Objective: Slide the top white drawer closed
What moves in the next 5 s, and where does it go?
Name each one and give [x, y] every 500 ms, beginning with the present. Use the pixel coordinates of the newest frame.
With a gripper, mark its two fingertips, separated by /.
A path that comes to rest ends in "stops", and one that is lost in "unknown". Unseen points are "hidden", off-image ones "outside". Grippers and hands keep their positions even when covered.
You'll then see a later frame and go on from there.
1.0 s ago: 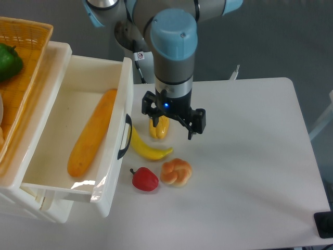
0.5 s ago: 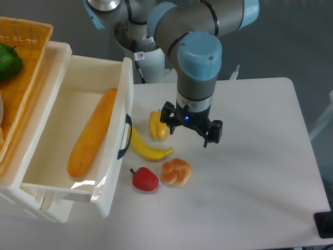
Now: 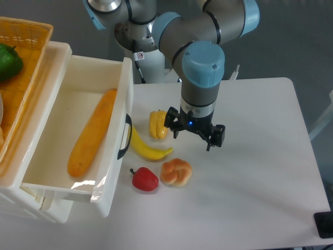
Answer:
white drawer with black handle: [82, 132] [82, 132] [82, 132] [82, 132] [82, 132] [82, 132] [80, 133] [73, 133] [67, 131] [60, 130] [54, 130]
long orange baguette: [93, 133] [93, 133] [93, 133] [93, 133] [93, 133] [93, 133] [91, 133] [83, 133] [76, 131] [68, 130] [60, 129]
gripper: [207, 147]/[177, 135] [204, 150]/[175, 139] [195, 157]/[167, 147] [182, 161]/[153, 152] [176, 161]/[148, 154] [172, 162]/[144, 154] [165, 162]/[137, 153] [159, 162]/[131, 153] [153, 160]/[124, 149] [145, 158]/[116, 147] [135, 157]/[107, 145]

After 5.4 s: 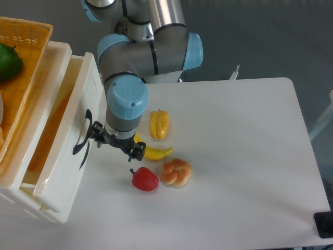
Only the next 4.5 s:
white drawer with black handle: [48, 129] [44, 129] [42, 128] [40, 128] [39, 127] stops
long orange baguette: [54, 129] [48, 128] [46, 128] hidden hidden hidden hidden hidden hidden hidden
gripper: [130, 157]/[102, 145] [123, 158]/[96, 144] [122, 158]/[94, 144] [119, 158]/[91, 144] [118, 157]/[90, 143] [116, 156]/[88, 142] [118, 157]/[90, 143] [140, 160]/[111, 148] [179, 158]/[150, 145] [226, 148]/[198, 132]

